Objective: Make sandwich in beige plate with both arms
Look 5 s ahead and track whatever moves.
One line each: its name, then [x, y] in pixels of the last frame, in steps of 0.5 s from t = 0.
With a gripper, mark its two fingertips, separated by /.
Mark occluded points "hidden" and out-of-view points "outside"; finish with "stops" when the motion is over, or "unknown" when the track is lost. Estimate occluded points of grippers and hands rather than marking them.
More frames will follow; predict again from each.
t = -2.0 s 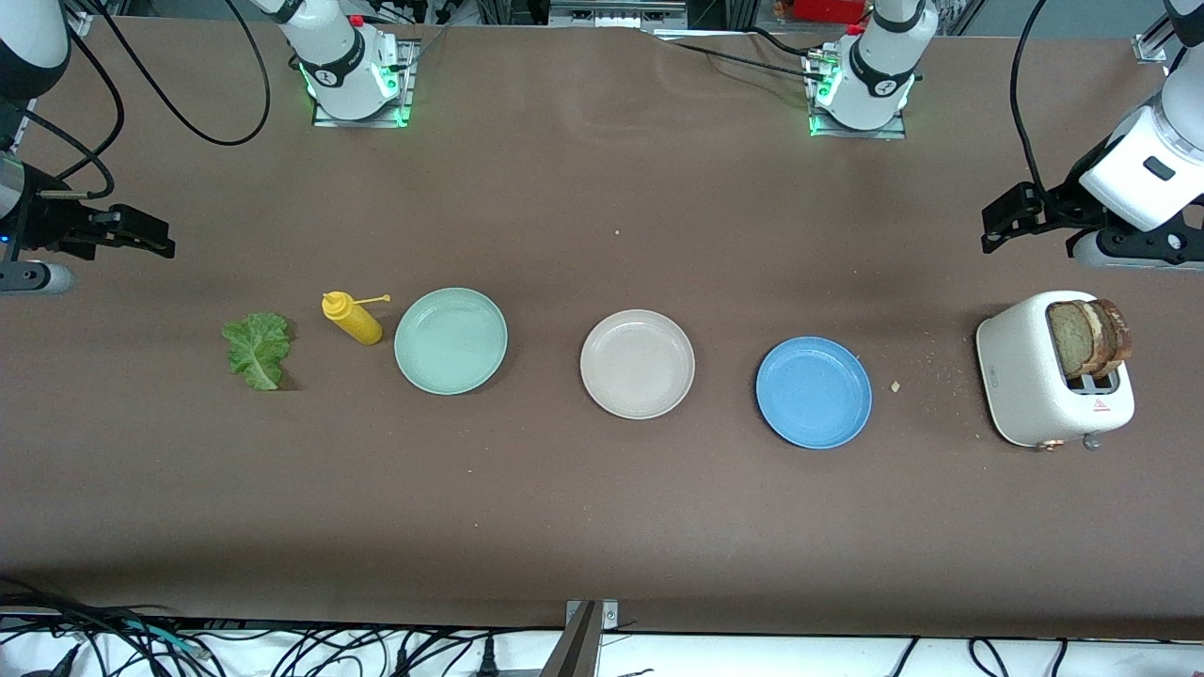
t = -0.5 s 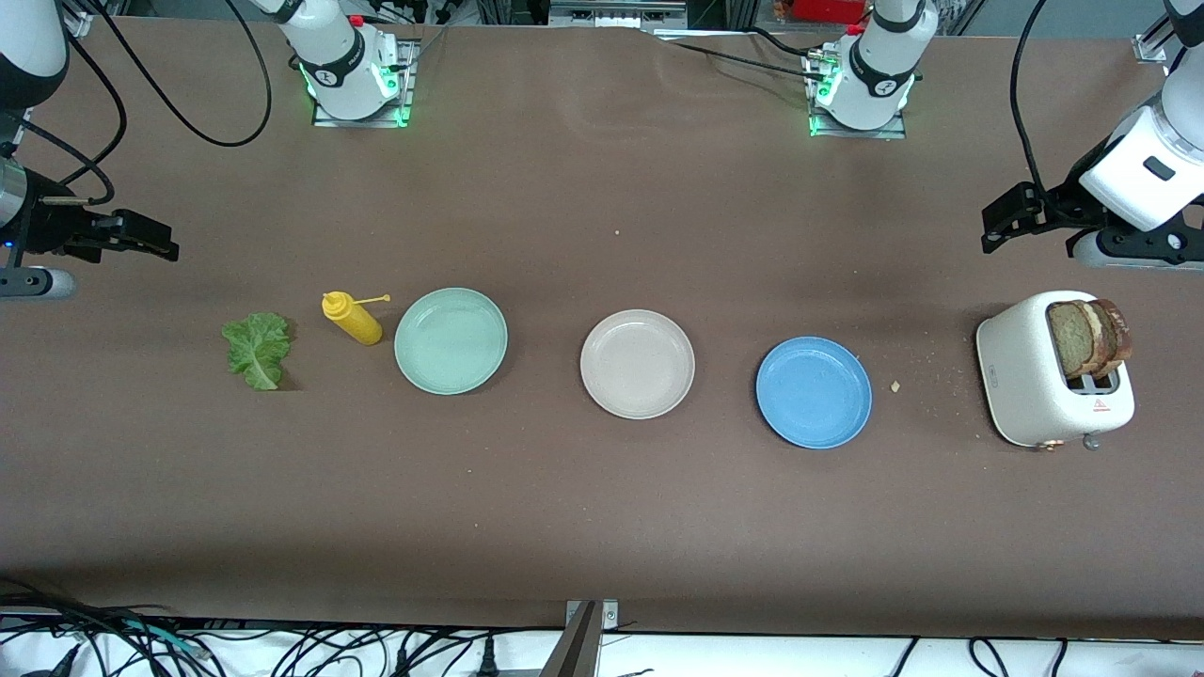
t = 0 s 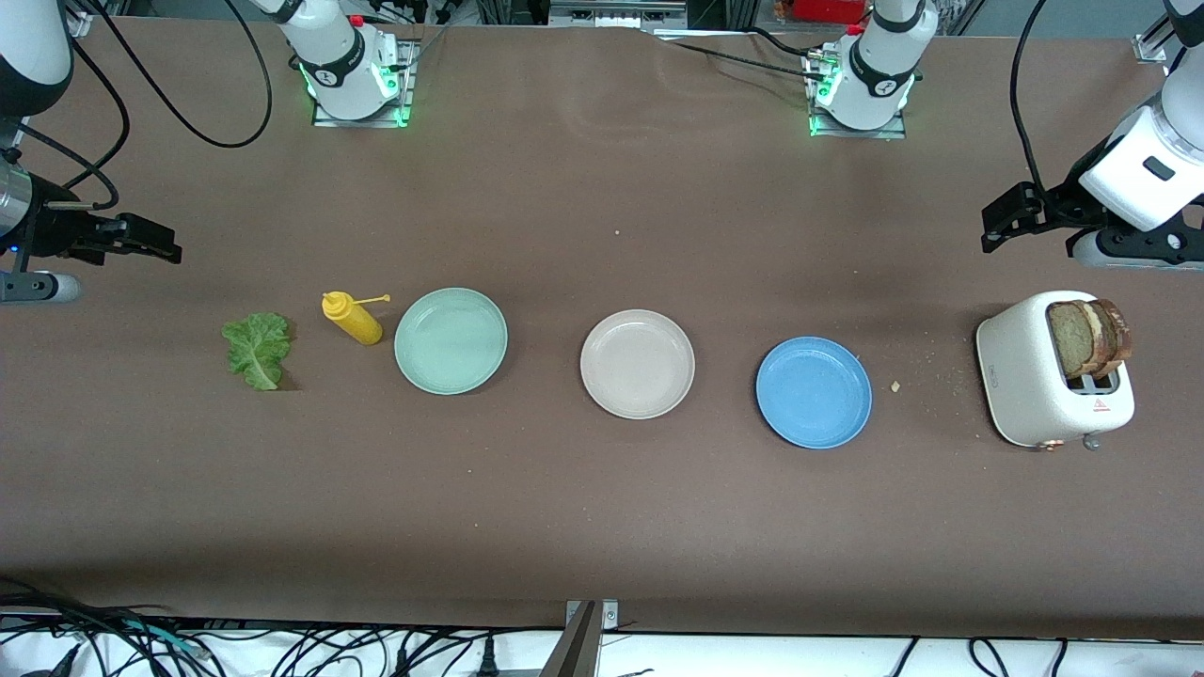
robot's left gripper: [987, 244]/[1065, 249] [987, 244]/[1065, 248] [987, 244]/[1065, 248] [987, 244]/[1065, 248] [994, 245]/[1072, 249] [995, 245]/[1073, 249] [997, 246]/[1075, 249] [997, 245]/[1075, 248] [997, 245]/[1075, 248] [1003, 249]/[1080, 251] [1033, 300]/[1103, 295]

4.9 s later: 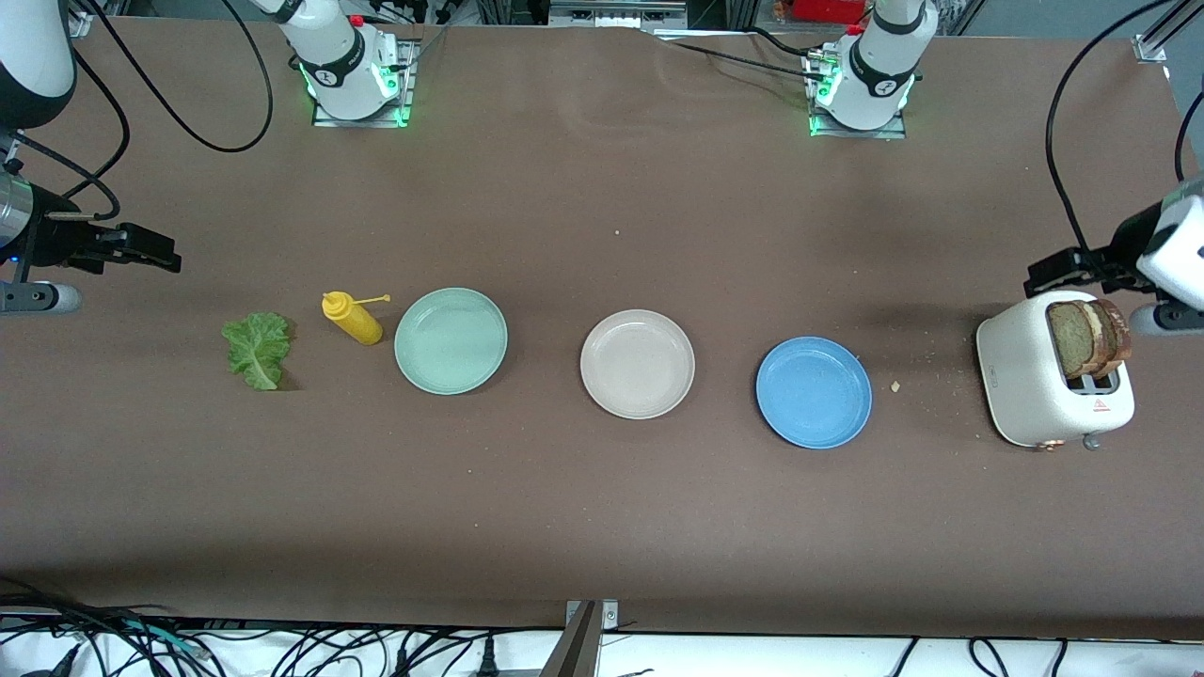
bread slice: [1070, 340] [1070, 340] [1070, 340] [1070, 340] [1074, 339] [1086, 338] [1047, 320] [857, 320] [690, 347] [658, 357] [653, 363]
robot's left gripper: [1030, 293]/[1101, 288] [1050, 342]/[1116, 338] [1045, 342]/[1106, 336] [1046, 338]/[1106, 331] [1058, 331]/[1083, 327] [1091, 323]/[1097, 323] [1065, 299]/[1071, 299] [878, 305]/[881, 306] [692, 335]/[695, 336] [654, 351]/[657, 353] [647, 349]/[665, 361]

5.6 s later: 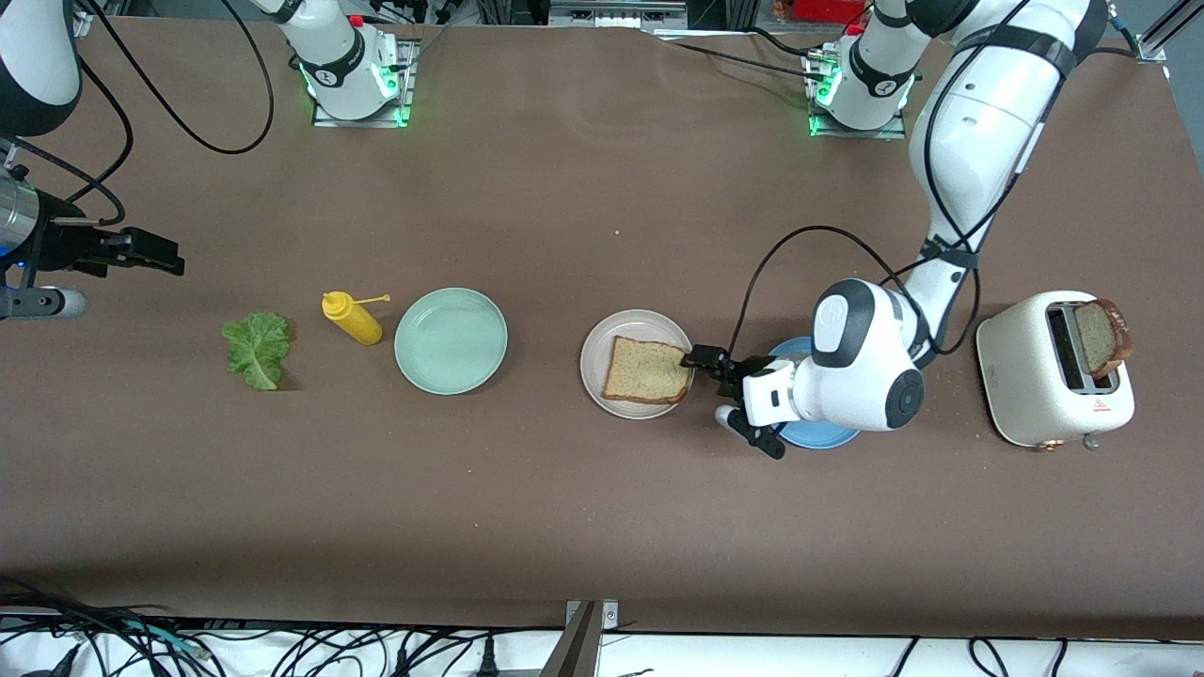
robot's left gripper: [684, 361]/[718, 388] [764, 357]/[810, 385] [886, 298]/[957, 317] [1001, 243]/[1086, 250] [1021, 207]/[1104, 210] [989, 204]/[1065, 212] stops
robot's right gripper: [107, 270]/[177, 268] [110, 272]/[181, 270] [111, 280]/[177, 270] [128, 293]/[175, 261] [161, 309]/[187, 262] [184, 310]/[183, 254] [241, 334]/[232, 277] [282, 340]/[272, 286] [317, 346]/[307, 294] [344, 349]/[335, 299] [349, 348]/[340, 301]

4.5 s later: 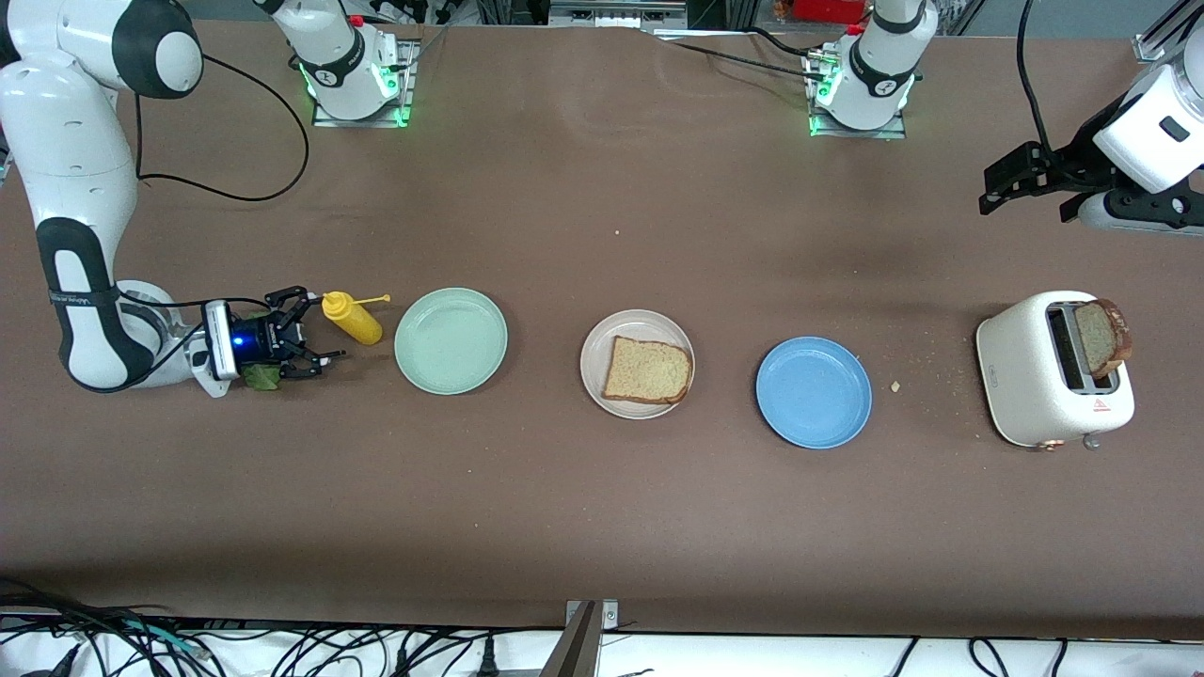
yellow mustard bottle: [352, 318] [352, 318] [354, 319] [355, 320] [348, 324] [323, 341] [304, 361] [327, 368] [400, 358] [484, 338] [504, 307]
robot's right gripper: [344, 349]/[334, 299] [349, 348]/[340, 301] [353, 346]/[345, 303] [357, 334]/[353, 311] [352, 328]/[351, 322] [324, 342]/[323, 339] [293, 363]/[293, 360] [319, 369]/[319, 366] [387, 366]/[387, 362] [470, 330]/[471, 326] [511, 305]/[512, 302]

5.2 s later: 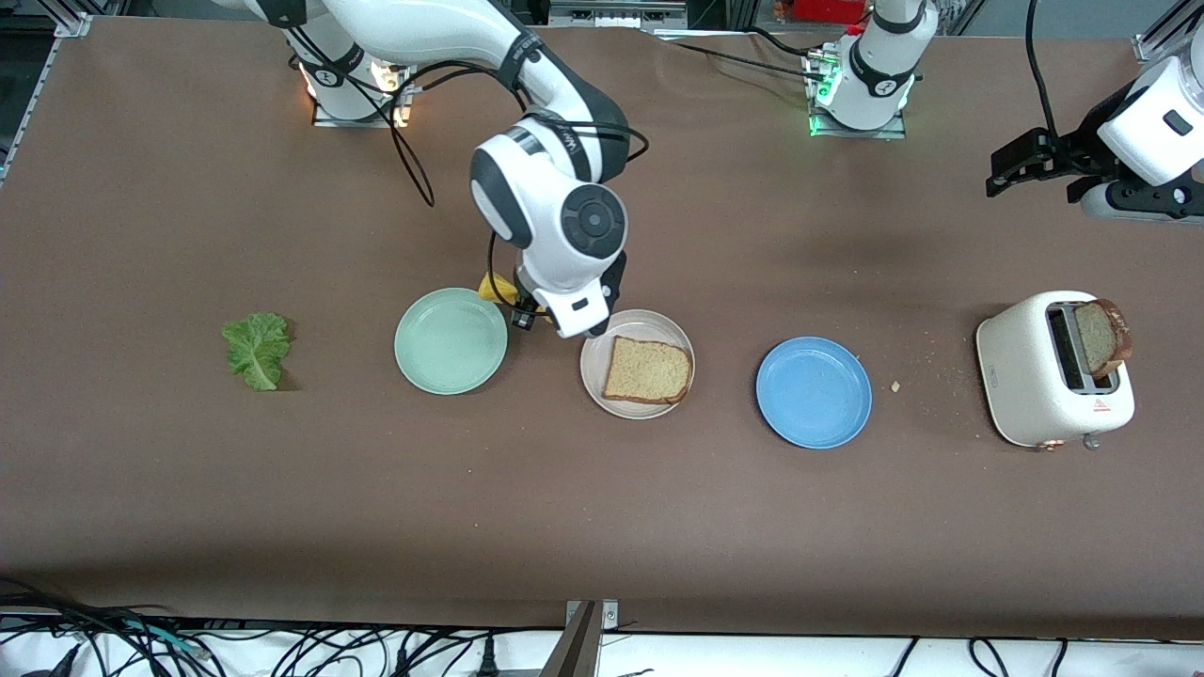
yellow mustard bottle: [512, 295] [530, 301] [531, 309] [519, 321] [507, 332] [445, 343] [368, 354] [324, 358] [331, 350] stops
robot's right gripper: [520, 300]/[521, 296] [530, 301]/[530, 298] [533, 309]/[534, 306] [517, 313]/[519, 309] [485, 318]/[487, 314] [411, 350]/[412, 346] [352, 368]/[351, 364] [317, 361]/[316, 357] [331, 355]/[330, 352] stops

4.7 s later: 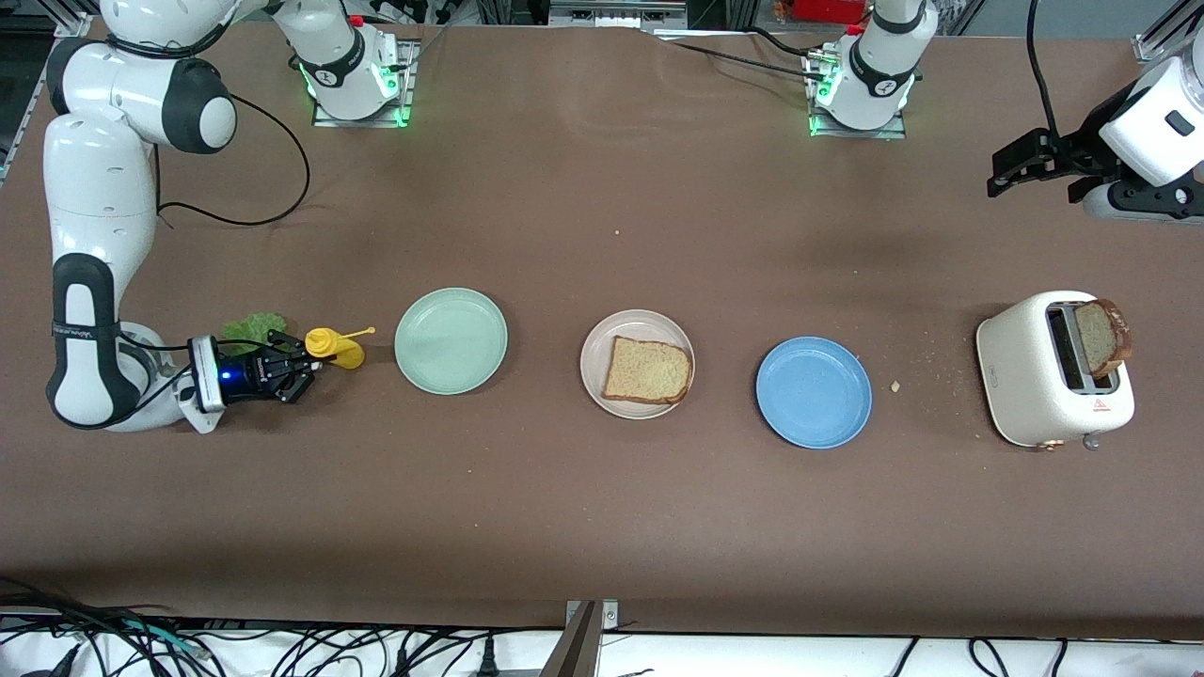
robot's right gripper: [334, 353]/[334, 350] [332, 354]/[331, 348] [314, 363]/[304, 325] [265, 360]/[246, 310] [208, 344]/[189, 293] [151, 342]/[159, 307] [119, 352]/[152, 330] [104, 366]/[151, 351] [95, 379]/[151, 369] [113, 389]/[172, 389] [138, 367]/[194, 372]

